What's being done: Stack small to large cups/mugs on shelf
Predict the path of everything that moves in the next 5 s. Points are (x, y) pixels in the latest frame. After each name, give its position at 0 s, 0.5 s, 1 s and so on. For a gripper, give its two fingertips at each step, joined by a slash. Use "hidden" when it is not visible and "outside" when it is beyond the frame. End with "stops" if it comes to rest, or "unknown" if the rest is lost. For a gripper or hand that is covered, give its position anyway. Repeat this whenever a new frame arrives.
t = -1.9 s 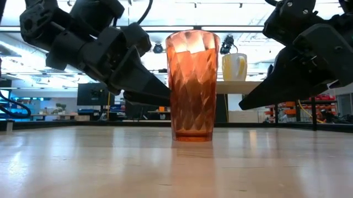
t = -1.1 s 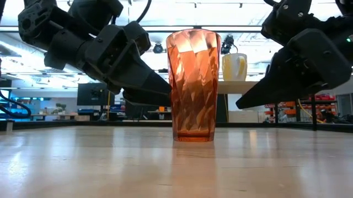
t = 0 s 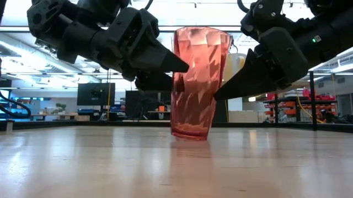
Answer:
red translucent faceted tumbler: (197, 83) (188, 83) (189, 78) (190, 71) (193, 62) (196, 54) (210, 40) (223, 31) (227, 31) stops
robot's left gripper: (185, 89)/(185, 69) (184, 115)/(186, 103) (197, 118)/(200, 107) (200, 113)/(202, 101) (209, 92)/(214, 76) (212, 78)/(219, 63) (226, 55)/(235, 36) (240, 43)/(254, 24) (240, 47)/(253, 28) stops
robot's right gripper: (213, 99)/(217, 99) (207, 91)/(211, 92) (204, 94)/(207, 95) (203, 84)/(205, 84) (204, 82)/(208, 81) (229, 44)/(232, 49) (258, 48)/(257, 53) (297, 44)/(294, 50) (289, 14)/(288, 18) outside outside

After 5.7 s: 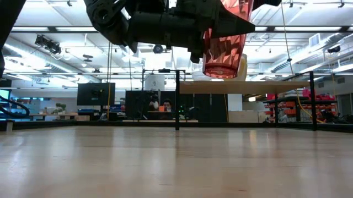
red translucent faceted tumbler: (227, 32) (228, 32) (228, 32) (230, 33) (232, 33) (234, 34) (237, 32) (243, 32) (260, 33) (258, 30) (255, 31)
robot's left gripper: (240, 47)/(253, 28) (240, 47)/(254, 28) (240, 47)/(253, 28) (240, 46)/(254, 26) (240, 48)/(253, 30) (239, 52)/(253, 34) (240, 54)/(253, 35) (247, 49)/(260, 30) (267, 50)/(283, 33) (268, 37)/(282, 20) (264, 40)/(277, 24)
robot's right gripper: (240, 3)/(244, 15) (240, 8)/(244, 20) (240, 12)/(243, 20) (237, 13)/(238, 13) (241, 15)/(241, 15) (246, 19)/(246, 20) (246, 18)/(246, 18) (251, 19)/(251, 19) (262, 25)/(262, 25) (259, 18)/(259, 18) (259, 25)/(259, 25)

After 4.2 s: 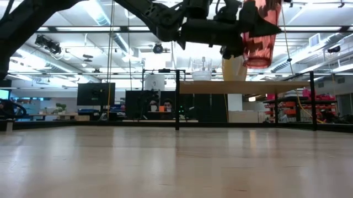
red translucent faceted tumbler: (260, 30) (256, 30) (255, 32) (256, 38) (257, 40) (257, 40) (259, 40) (260, 41) (261, 40) stops
robot's left gripper: (268, 41)/(284, 24) (265, 39)/(279, 22) (262, 43)/(275, 27) (261, 52)/(274, 38) (261, 52)/(276, 40) (261, 53)/(277, 39) (261, 53)/(278, 38) (262, 54)/(279, 39) (262, 57)/(279, 42) (266, 55)/(284, 39) (265, 56)/(283, 38)
robot's right gripper: (262, 19)/(262, 19) (258, 21)/(258, 21) (259, 25)/(259, 25) stops

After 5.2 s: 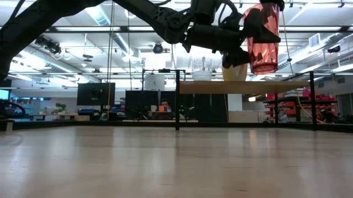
red translucent faceted tumbler: (263, 38) (263, 38) (264, 36) (267, 35) (267, 42) (270, 48) (271, 51) (270, 54) (268, 56) (266, 58) (266, 59)
robot's left gripper: (265, 56)/(283, 37) (267, 56)/(286, 39) (263, 59)/(282, 44) (263, 60)/(281, 46) (261, 70)/(280, 55) (264, 70)/(283, 55) (268, 72)/(288, 60) (270, 76)/(290, 65) stops
robot's right gripper: (261, 26)/(261, 26) (261, 26)/(261, 26) (263, 23)/(263, 23) (267, 18)/(267, 18) (270, 21)/(270, 21) (275, 26)/(275, 26) (276, 34)/(276, 34) (280, 36)/(280, 36) (274, 42)/(274, 42) (273, 43)/(273, 43) (270, 43)/(273, 43)

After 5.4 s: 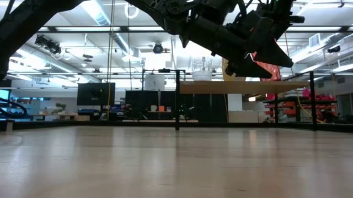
robot's left gripper: (271, 76)/(292, 64) (271, 76)/(292, 65) (270, 77)/(291, 66) (271, 77)/(291, 66) (272, 78)/(294, 65) (277, 76)/(298, 65) (287, 38)/(304, 12) outside outside (227, 14)/outside (192, 18)/outside
robot's right gripper: (270, 43)/(273, 43) (271, 43)/(275, 43) (272, 43)/(276, 43) (278, 26)/(282, 27) outside (311, 34)/(313, 37) (287, 17)/(285, 24) outside outside outside outside/(274, 1)

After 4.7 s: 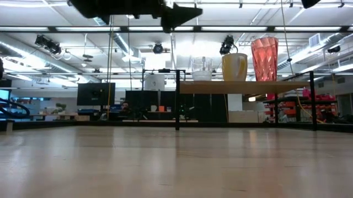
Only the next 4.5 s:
robot's left gripper: (203, 12)/outside (193, 18)/outside (193, 15)/outside (193, 15)/outside (192, 3)/outside (192, 2)/outside (168, 6)/outside outside outside (114, 16)/(111, 11)
robot's right gripper: outside outside/(273, 2) outside/(273, 2) outside/(272, 3) outside/(270, 5) outside/(270, 1) outside outside outside outside

